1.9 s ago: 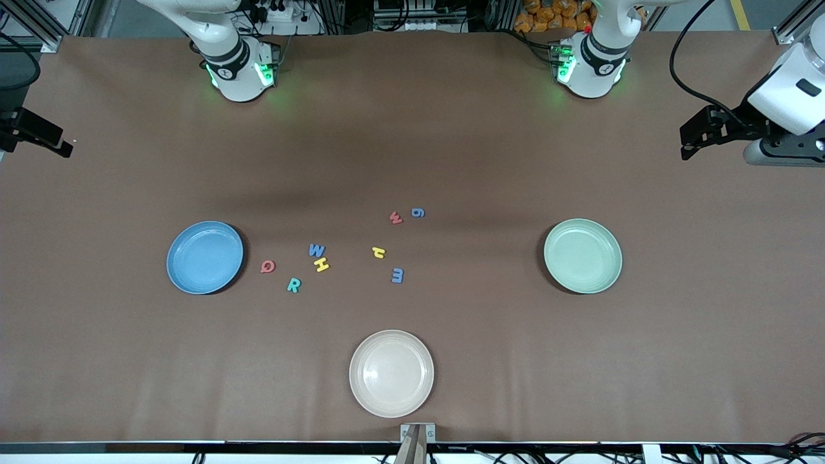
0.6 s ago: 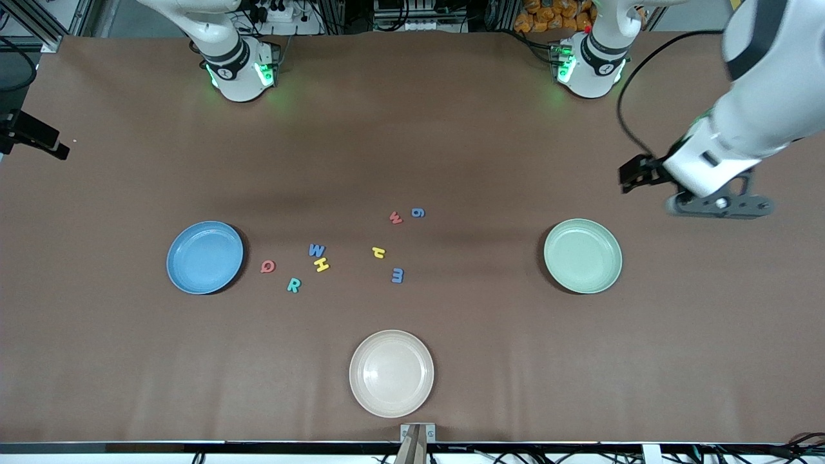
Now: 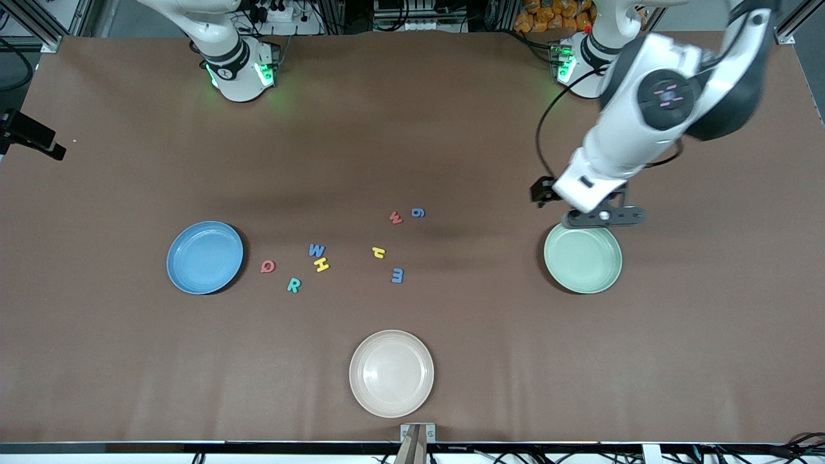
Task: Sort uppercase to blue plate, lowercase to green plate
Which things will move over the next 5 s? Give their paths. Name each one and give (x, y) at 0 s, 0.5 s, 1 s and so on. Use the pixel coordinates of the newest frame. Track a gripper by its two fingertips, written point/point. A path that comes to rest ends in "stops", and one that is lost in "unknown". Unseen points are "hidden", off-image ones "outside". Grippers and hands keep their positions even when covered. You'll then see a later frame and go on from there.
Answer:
robot's left gripper: (539, 205)/(582, 203) (476, 212)/(514, 203) (442, 227)/(470, 207) (426, 238)/(444, 209) (417, 234)/(426, 204) (416, 236)/(422, 206) (416, 233)/(421, 205) (418, 232)/(423, 204) (416, 231)/(421, 203) (414, 230)/(420, 202) (414, 224)/(416, 215)
robot's right gripper: (11, 150)/(63, 156) (24, 158)/(75, 163) (97, 196)/(144, 195) (180, 237)/(219, 235) (222, 249)/(259, 248) (241, 265)/(274, 266) (249, 271)/(280, 270) (253, 273)/(281, 272) stops

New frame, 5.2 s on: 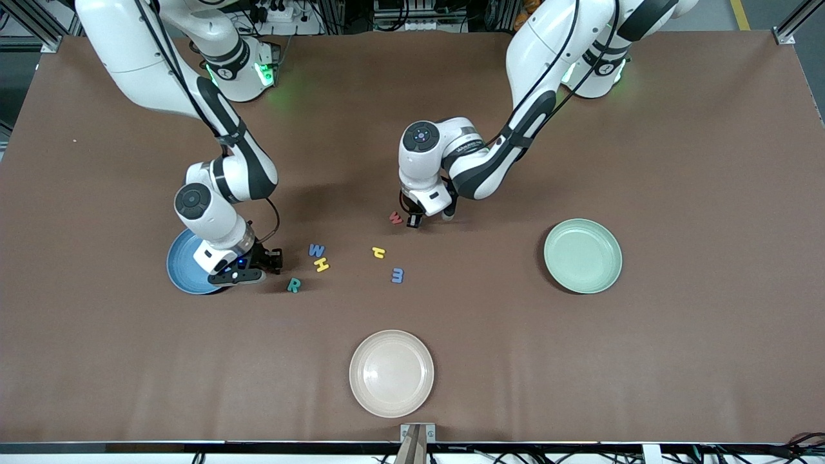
robot's left gripper: (414, 224)/(416, 216) (425, 236)/(426, 228) (450, 253)/(451, 244) (495, 273)/(495, 264) (544, 275)/(546, 265) (564, 264)/(567, 254) (582, 249)/(585, 239) (572, 255)/(585, 225) (528, 269)/(545, 239) (494, 272)/(514, 244) (465, 263)/(488, 237)
robot's right gripper: (260, 273)/(277, 271) (262, 272)/(276, 271) (262, 271)/(274, 270) (262, 267)/(274, 265) (258, 267)/(270, 265) (217, 273)/(230, 270) (194, 275)/(208, 271) (201, 275)/(227, 270) (247, 278)/(271, 280) (274, 284)/(294, 287) (284, 284)/(302, 289)

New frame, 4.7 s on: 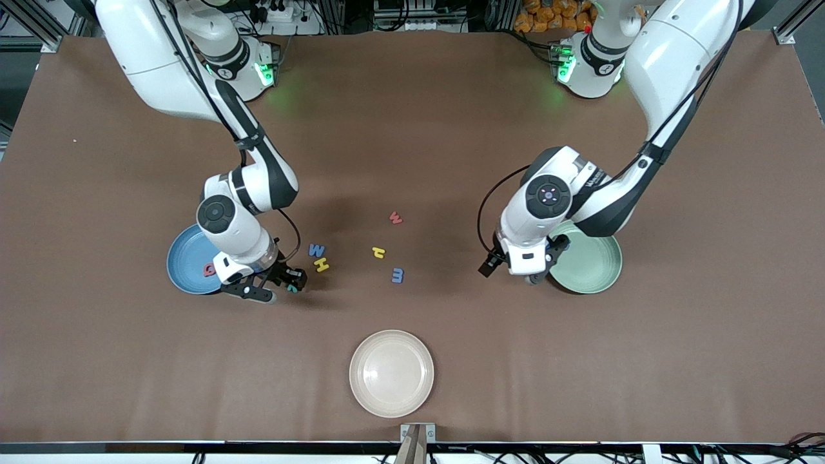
robot's left gripper: (487, 269)/(507, 241) (452, 257)/(475, 233) (427, 248)/(452, 226) (410, 241)/(435, 220) (396, 231)/(421, 211) (390, 225)/(416, 207) (388, 225)/(414, 207) (387, 223)/(413, 205) (391, 221)/(406, 211) (394, 221)/(404, 215) (424, 241)/(432, 235)
robot's right gripper: (280, 284)/(300, 288) (284, 285)/(302, 290) (288, 287)/(303, 291) (289, 288)/(300, 291) (289, 289)/(299, 291) (290, 289)/(299, 290) (289, 288)/(298, 289) (284, 285)/(294, 287) (259, 281)/(269, 282) (218, 273)/(229, 271) (199, 271)/(212, 269)

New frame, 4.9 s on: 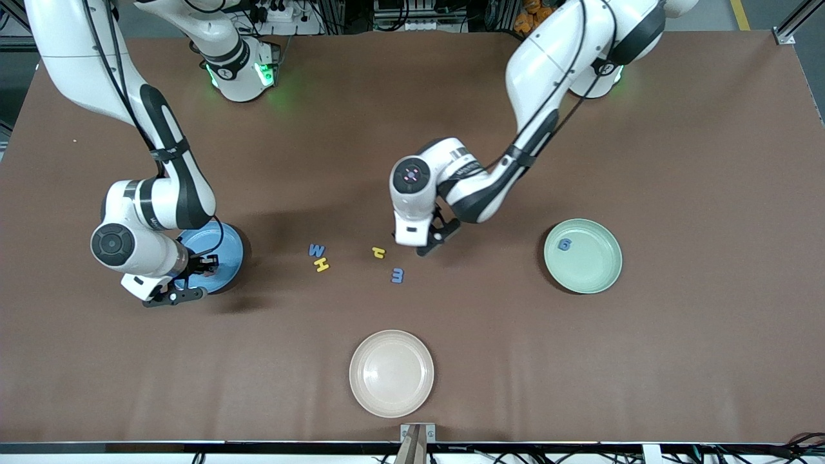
robot's left gripper: (414, 236)/(421, 230) (454, 244)/(461, 237) (518, 251)/(525, 243) (571, 249)/(578, 242) (571, 249)/(590, 232) (556, 268)/(582, 243) (529, 281)/(555, 257) (519, 288)/(545, 264) (517, 292)/(543, 268) stops
robot's right gripper: (199, 271)/(211, 269) (209, 270)/(227, 268) (248, 267)/(265, 267) (288, 262)/(307, 260) (312, 261)/(332, 258) (314, 265)/(333, 260) stops

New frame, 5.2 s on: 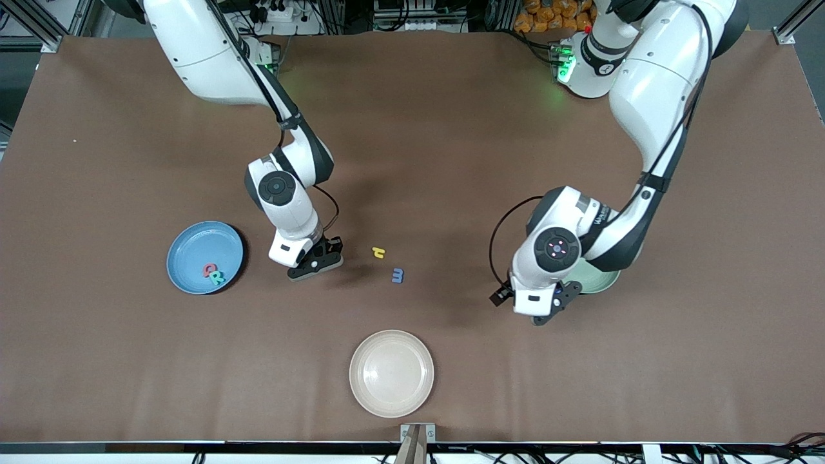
robot's left gripper: (501, 297)/(528, 273) (462, 289)/(491, 270) (434, 282)/(467, 272) (410, 274)/(444, 270) (405, 272)/(440, 273) (393, 267)/(427, 270) (386, 276)/(420, 281) stops
robot's right gripper: (318, 270)/(330, 265) (313, 270)/(325, 266) (263, 276)/(276, 270) (214, 278)/(226, 271) (207, 277)/(225, 267) (205, 274)/(225, 263) (190, 269)/(211, 262) (184, 264)/(206, 259) (193, 263)/(215, 259) (199, 262)/(221, 259) (203, 261)/(225, 259)

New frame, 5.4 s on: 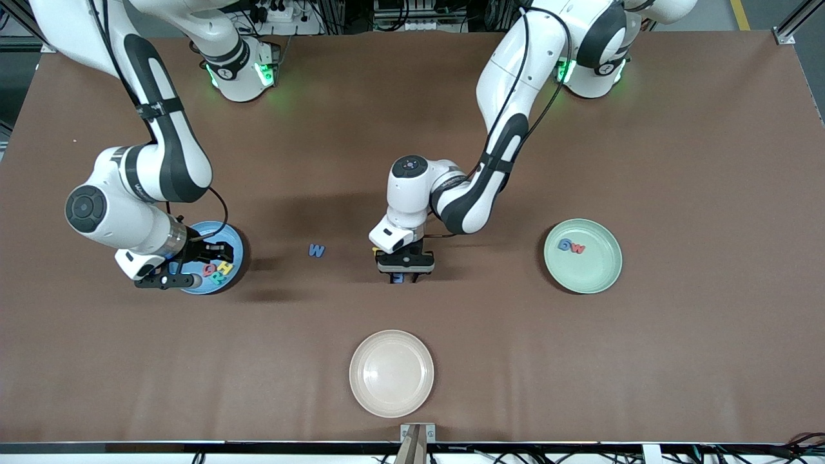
blue letter m: (397, 275) (395, 273) (406, 278) hidden hidden hidden hidden hidden hidden (589, 240) (589, 240)
robot's left gripper: (391, 281)/(413, 281) (389, 276)/(400, 276) (402, 282)/(412, 282) (432, 286)/(443, 285) (496, 270)/(508, 269) (549, 251)/(560, 251) (587, 245)/(602, 246) (574, 246)/(610, 245) (535, 253)/(570, 243) (494, 264)/(524, 246) (477, 262)/(507, 245)
robot's right gripper: (210, 260)/(231, 259) (209, 260)/(231, 259) (210, 260)/(231, 259) (239, 255)/(260, 256) (283, 245)/(303, 247) (302, 244)/(322, 247) (307, 245)/(326, 249) (308, 246)/(327, 249) stops

